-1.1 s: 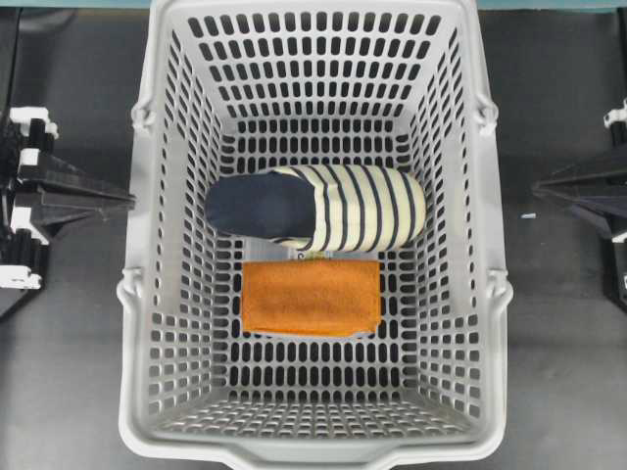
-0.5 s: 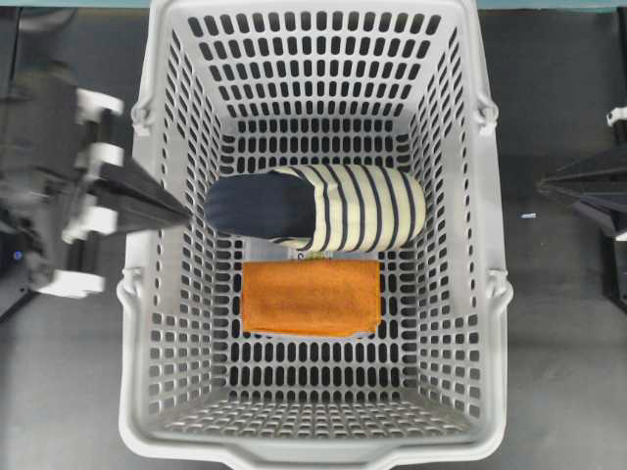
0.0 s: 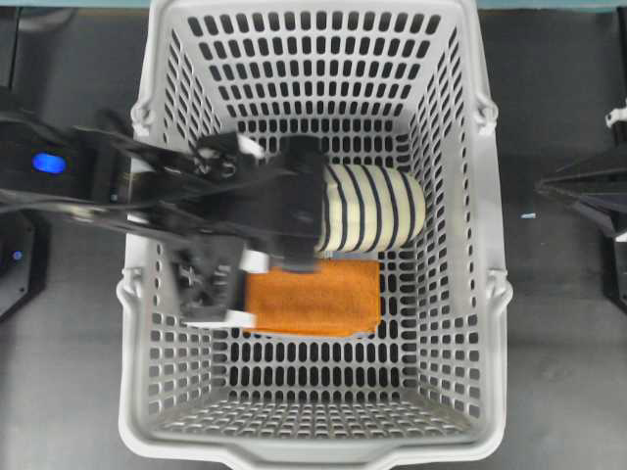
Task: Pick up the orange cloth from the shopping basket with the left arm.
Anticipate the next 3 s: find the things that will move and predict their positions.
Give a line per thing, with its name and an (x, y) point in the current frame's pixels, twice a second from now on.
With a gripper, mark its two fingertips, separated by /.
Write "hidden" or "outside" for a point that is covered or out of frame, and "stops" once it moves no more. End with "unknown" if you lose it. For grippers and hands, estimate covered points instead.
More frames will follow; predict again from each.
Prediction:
orange cloth: (311, 298) (311, 298) (310, 298) (308, 299) (305, 284) (301, 265) (298, 247)
left gripper: (276, 223)/(268, 274) (298, 248)/(293, 312) (302, 268)/(298, 315) (302, 285)/(299, 302) (298, 266)/(296, 279) (293, 240)/(291, 253) (288, 213)/(286, 227)

